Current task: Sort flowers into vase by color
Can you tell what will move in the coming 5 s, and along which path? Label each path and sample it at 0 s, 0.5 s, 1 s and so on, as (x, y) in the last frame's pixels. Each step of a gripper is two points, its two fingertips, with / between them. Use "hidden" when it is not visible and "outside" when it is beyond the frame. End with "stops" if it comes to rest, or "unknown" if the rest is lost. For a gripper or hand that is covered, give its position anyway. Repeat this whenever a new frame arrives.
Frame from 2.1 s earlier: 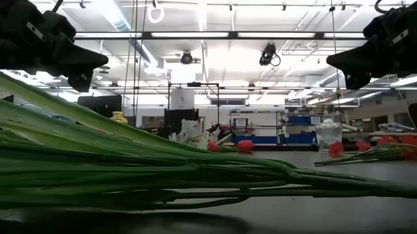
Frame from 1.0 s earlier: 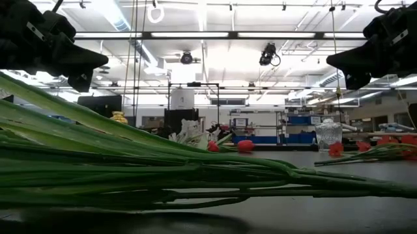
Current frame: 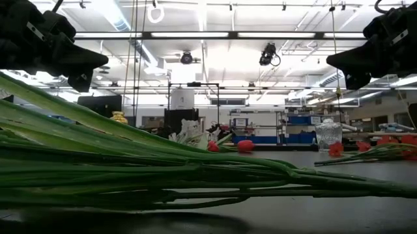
left gripper: (108, 58)/(107, 62) (108, 46)/(108, 50) (108, 34)/(108, 38) (114, 46)/(114, 50) (120, 58)/(119, 62) (131, 51)/(130, 59) (139, 52)/(138, 60) (143, 65)/(142, 72) (144, 73)/(143, 80) stops
right gripper: (326, 58)/(328, 62) (326, 52)/(327, 56) (326, 46)/(327, 50) (321, 49)/(321, 52) (315, 51)/(315, 53) (299, 42)/(299, 44) (286, 63)/(287, 65) (306, 99)/(313, 100) (338, 118)/(362, 119) (364, 126)/(410, 129) (356, 139)/(393, 139)

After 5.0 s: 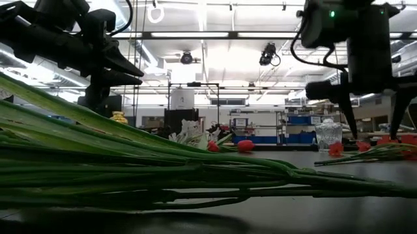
sprig of small red blossoms: (377, 151) (381, 151) (378, 150) (373, 149) (367, 149) (360, 148) (346, 148) (293, 133) (246, 86) (261, 67) (275, 47)
left gripper: (144, 75)/(143, 83) (144, 75)/(143, 83) (145, 73)/(144, 81) (147, 70)/(145, 78) (148, 68)/(146, 76) (148, 65)/(147, 73) (149, 66)/(147, 73) (149, 73)/(147, 80) (154, 79)/(151, 86) (155, 72)/(153, 80) (156, 66)/(154, 74)
right gripper: (356, 139)/(393, 139) (362, 155)/(397, 161) (366, 159)/(386, 162) (368, 162)/(377, 162) (365, 162)/(376, 159) (362, 161)/(374, 155) (356, 162)/(369, 158) (290, 132)/(304, 131) (245, 86)/(256, 90) (259, 66)/(268, 71) (273, 47)/(280, 52)

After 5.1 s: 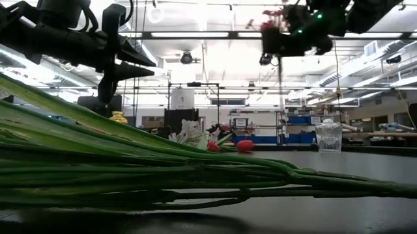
sprig of small red blossoms: (277, 44) (300, 52) (313, 63) (318, 74) (318, 79) (314, 83) stops
left gripper: (156, 65)/(154, 73) (156, 67)/(154, 75) (155, 69)/(153, 76) (155, 70)/(153, 77) (155, 69)/(153, 76) (154, 66)/(151, 73) (150, 61)/(146, 66) (156, 66)/(152, 71) (165, 76)/(162, 80) (175, 85)/(172, 90) (179, 101)/(173, 105)
right gripper: (275, 44)/(281, 49) (297, 54)/(304, 58) (312, 69)/(318, 73) (317, 82)/(324, 85) (318, 87)/(328, 89) (320, 86)/(332, 88) (316, 78)/(325, 84) (306, 73)/(315, 82) (295, 69)/(303, 81) (283, 65)/(291, 79) (281, 65)/(289, 80)

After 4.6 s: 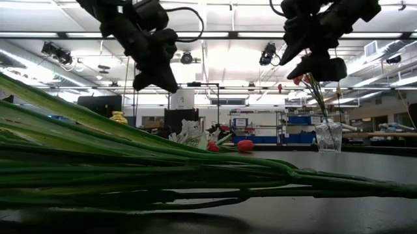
red tulip: (231, 146) (231, 146) (231, 146) (231, 146) (231, 146) (231, 146) (231, 145) (230, 140) (229, 133) (228, 112) (231, 75)
bunch of long green leaves: (140, 162) (140, 163) (141, 163) (141, 164) (143, 166) (144, 168) (146, 170) (148, 169) stops
left gripper: (177, 88)/(175, 92) (179, 106)/(173, 110) (181, 125)/(171, 127) (182, 143)/(169, 144) (182, 144)/(172, 145) (182, 145)/(174, 146) (183, 146)/(177, 146) (189, 142)/(185, 143) (197, 137)/(193, 138) (206, 120)/(203, 121) (217, 81)/(215, 83)
right gripper: (280, 64)/(287, 79) (282, 66)/(290, 80) (284, 67)/(292, 81) (285, 69)/(295, 83) (285, 69)/(294, 83) (284, 70)/(293, 83) (284, 71)/(293, 83) (287, 75)/(297, 87) (292, 79)/(303, 90) (299, 76)/(311, 85) (279, 51)/(288, 57)

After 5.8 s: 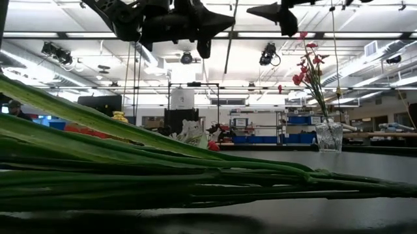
red tulip: (234, 16) (234, 16) (234, 15) (265, 21) (303, 34) (324, 52) (326, 64) (328, 76) (329, 85) stops
left gripper: (235, 19)/(234, 23) (235, 19)/(234, 23) (235, 19)/(234, 23) (230, 27)/(230, 35) (228, 31)/(229, 41) (228, 32)/(228, 42) (227, 36)/(227, 45) (226, 39)/(226, 48) (225, 41)/(225, 51) (224, 43)/(224, 52) (214, 46)/(213, 55)
right gripper: (247, 10)/(251, 12) (241, 5)/(245, 8) (236, 1)/(240, 3) (261, 13)/(265, 17) (299, 29)/(303, 33) (319, 42)/(324, 45) (322, 53)/(326, 55) (324, 66)/(328, 68) (326, 76)/(330, 78) (325, 71)/(331, 75) (329, 66)/(338, 71)

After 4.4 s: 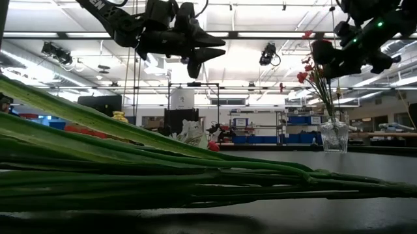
red tulip: (329, 86) (329, 84) (327, 82) (325, 81) (315, 79) stops
left gripper: (225, 43)/(225, 52) (218, 45)/(217, 54) (201, 53)/(198, 61) (185, 61)/(179, 68) (124, 84)/(114, 88) (63, 109)/(47, 110) (53, 124)/(36, 126) (67, 138)/(45, 138) (75, 152)/(51, 152) (69, 156)/(60, 156) (63, 150)/(55, 150)
right gripper: (324, 73)/(330, 77) (328, 65)/(336, 70) (335, 70)/(344, 76) (341, 75)/(351, 83) (345, 84)/(354, 92) (336, 77)/(345, 86) (339, 76)/(349, 86) (343, 78)/(353, 89) (351, 81)/(362, 92) (354, 83)/(365, 93) (345, 79)/(356, 90)

